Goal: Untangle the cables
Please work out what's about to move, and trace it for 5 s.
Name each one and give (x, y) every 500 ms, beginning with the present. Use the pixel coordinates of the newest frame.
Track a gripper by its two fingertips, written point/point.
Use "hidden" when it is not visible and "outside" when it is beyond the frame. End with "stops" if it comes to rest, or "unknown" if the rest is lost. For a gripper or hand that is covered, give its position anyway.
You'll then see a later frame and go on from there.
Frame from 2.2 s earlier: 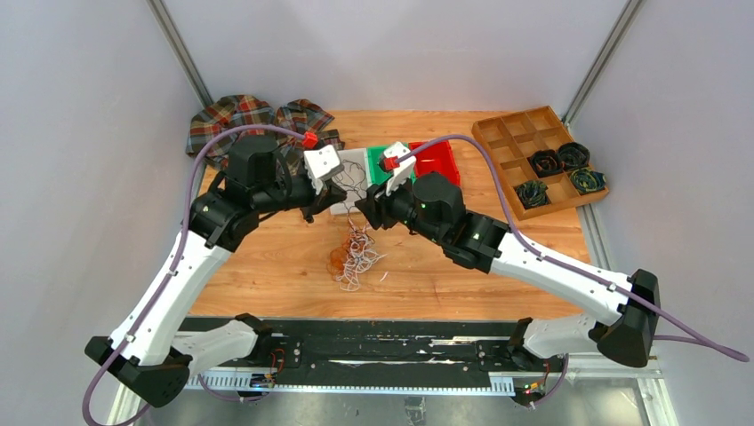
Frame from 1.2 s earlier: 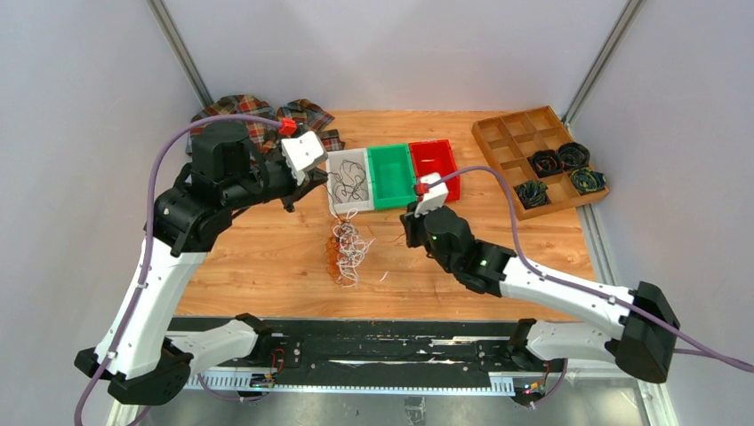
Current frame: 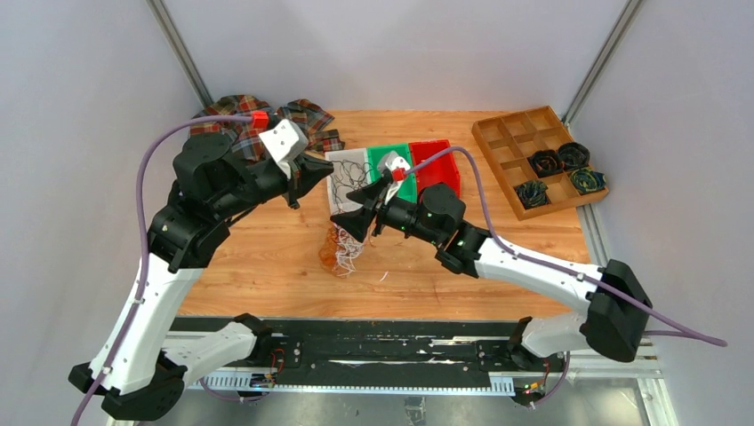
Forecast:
black cable: (345, 198) (349, 186) (352, 176) (348, 152) (338, 141) (337, 150) (347, 167) (348, 173) (346, 190) (331, 198) (307, 190)
white cable: (349, 247) (350, 249) (364, 249) (377, 245) (379, 249) (371, 249) (356, 249) (355, 249) (362, 245) (360, 247) (345, 254)
orange cable: (333, 249) (345, 253) (360, 255) (378, 249) (377, 249) (370, 249) (351, 247) stops
robot's left gripper: (333, 166)/(334, 166) (336, 151)/(336, 151) (334, 148)/(334, 148) (310, 97)/(310, 97) (276, 70)/(277, 70) (306, 104)/(306, 104) (319, 128)/(319, 128) (317, 138)/(317, 138) (313, 169)/(313, 169) (294, 174)/(294, 174) (271, 148)/(271, 149)
robot's right gripper: (331, 216)/(345, 195) (322, 212)/(333, 201) (351, 226)/(361, 219) (374, 235)/(379, 232) (386, 234)/(391, 232) (365, 225)/(385, 211) (337, 215)/(351, 198) (344, 205)/(345, 204) (369, 191)/(369, 190) (401, 203)/(402, 203) (415, 217)/(422, 215)

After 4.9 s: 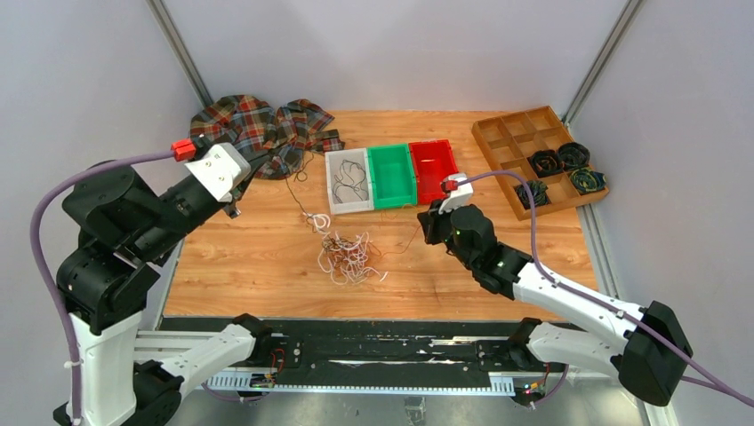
black cable: (305, 192) (312, 186) (314, 185) (317, 183) (319, 180) (318, 184) (287, 175) (283, 165) (313, 171) (311, 172) (317, 202)
white cable: (344, 254) (346, 254) (347, 256) (351, 257) (356, 258) (355, 257) (365, 254) (373, 255) (362, 260) (360, 262) (369, 250)
robot's left gripper: (270, 151)/(270, 151) (286, 149)/(286, 150) (294, 147)/(294, 148) (291, 147)/(292, 147) (281, 139)/(282, 140) (283, 145)/(284, 146) (228, 99)/(229, 99) (212, 88)/(212, 88) (274, 111)/(274, 111) (282, 115)/(282, 115) (289, 153)/(299, 162)
robot's right gripper: (420, 213)/(420, 213) (377, 207)/(395, 194) (329, 231)/(340, 215) (336, 219)/(336, 219) (363, 226)/(363, 226) (354, 221)/(354, 220) (403, 243)/(403, 242) (430, 235)/(431, 235) (379, 229)/(398, 212) (328, 231)/(341, 210) (331, 199)/(332, 199)

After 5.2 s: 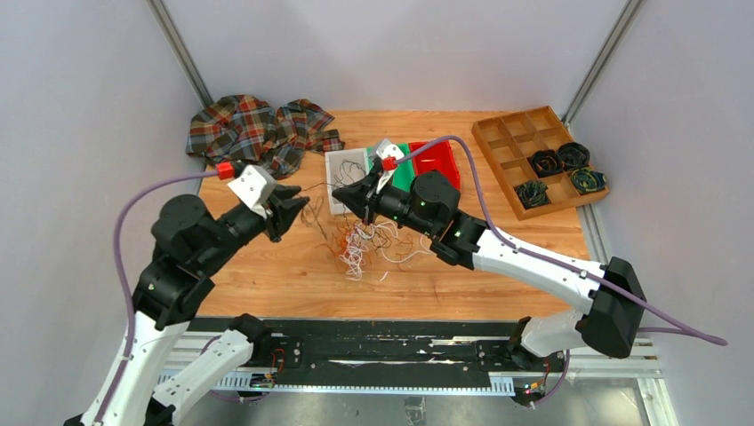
black cable: (319, 212) (321, 228) (328, 223) (332, 224) (335, 227) (337, 220) (332, 216) (333, 220) (332, 211) (333, 203) (338, 192)
white cable: (372, 246) (371, 253) (371, 256) (371, 259) (370, 265) (369, 266) (366, 267) (365, 265) (357, 256) (352, 256) (353, 261)
orange cable: (346, 241) (346, 248) (345, 250) (343, 255) (340, 268) (340, 270) (337, 269) (336, 265) (331, 246) (331, 236) (337, 228)
robot's left gripper: (302, 187)/(310, 195) (322, 209)/(337, 228) (338, 212)/(352, 233) (345, 210)/(346, 211) (346, 218)/(350, 228) (347, 214)/(352, 227) (350, 227)/(352, 237) (346, 213)/(346, 213) (340, 195)/(340, 195) (340, 196)/(340, 196) (336, 183)/(337, 183)
robot's right gripper: (332, 193)/(333, 192) (331, 193)/(331, 192) (329, 192)/(329, 192) (322, 195)/(323, 195) (321, 198)/(321, 197) (317, 203)/(318, 202) (315, 203)/(315, 203) (316, 202)/(318, 197) (342, 231)/(356, 207) (322, 216)/(335, 198) (328, 233)/(342, 220)

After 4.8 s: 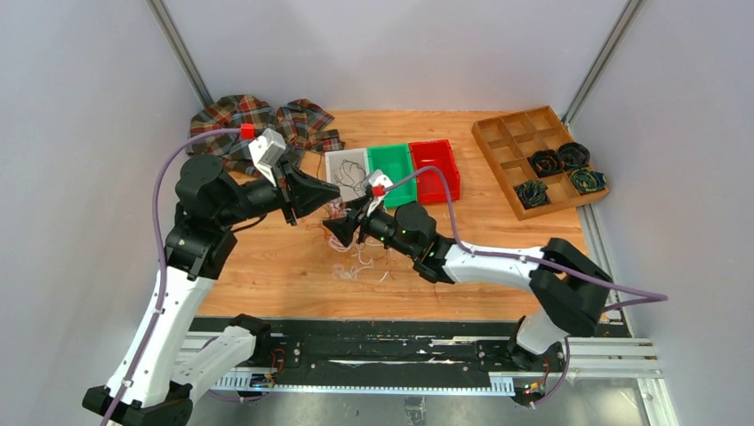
black cable: (333, 195) (343, 188) (329, 169) (326, 179) (329, 185) (338, 181) (346, 177) (349, 180) stops
robot's left gripper: (339, 190)/(339, 190) (332, 170)/(332, 171) (317, 146)/(317, 147) (334, 146)/(334, 146) (340, 155)/(341, 156) (356, 152)/(356, 152) (360, 144)/(360, 144) (367, 151)/(367, 151) (354, 172)/(354, 172) (351, 156)/(368, 169) (329, 139)/(352, 154)
robot's right gripper: (324, 220)/(338, 205) (330, 235)/(346, 223) (349, 249)/(366, 239) (381, 191)/(405, 182) (376, 158)/(399, 148) (397, 156)/(418, 150) (409, 162)/(425, 159) (414, 166)/(428, 164) (410, 171)/(423, 169) (406, 170)/(423, 167) (401, 161)/(419, 158)

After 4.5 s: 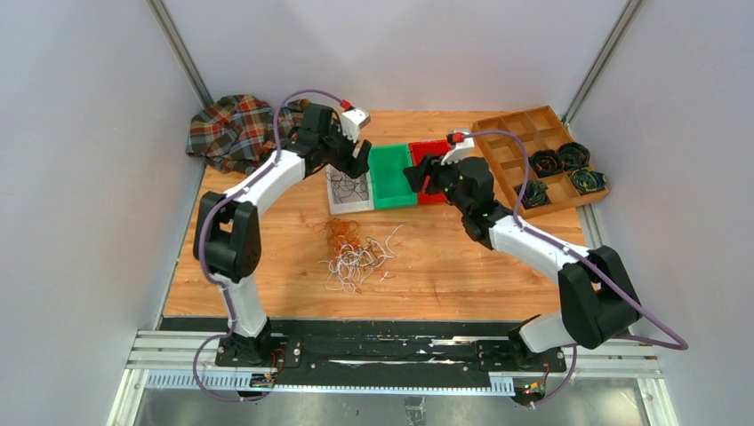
robot's left gripper: (350, 155)/(368, 169) (327, 137)/(350, 151) (322, 137)/(342, 137) (332, 143)/(342, 142) (342, 147)/(345, 147) (332, 147)/(351, 153) (310, 139)/(332, 139) (327, 157)/(335, 157) (339, 154)/(341, 154) (350, 162)/(350, 162) (338, 163)/(341, 165)

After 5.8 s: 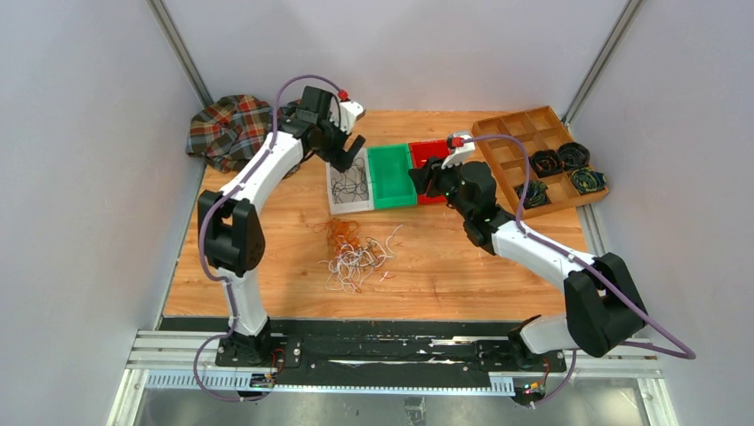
orange cable: (343, 237) (343, 237) (343, 237) (343, 237) (343, 237) (343, 239) (340, 233) (337, 231) (337, 238) (332, 235) (328, 228)
robot's left gripper: (327, 147)/(350, 166) (322, 185)/(341, 203) (315, 172)/(334, 190) (305, 168)/(326, 187) (273, 139)/(301, 157) (254, 163)/(284, 178) (283, 210)/(306, 224) (310, 210)/(322, 230) (319, 214)/(323, 227) (321, 217)/(321, 218) (315, 207)/(315, 207)
robot's right gripper: (410, 170)/(422, 167) (410, 178)/(419, 176) (396, 190)/(405, 187) (381, 203)/(394, 197) (339, 216)/(356, 204) (331, 226)/(342, 217) (333, 219)/(333, 219) (330, 210)/(331, 210) (325, 217)/(326, 216) (328, 220)/(329, 218) (322, 219)/(336, 202)

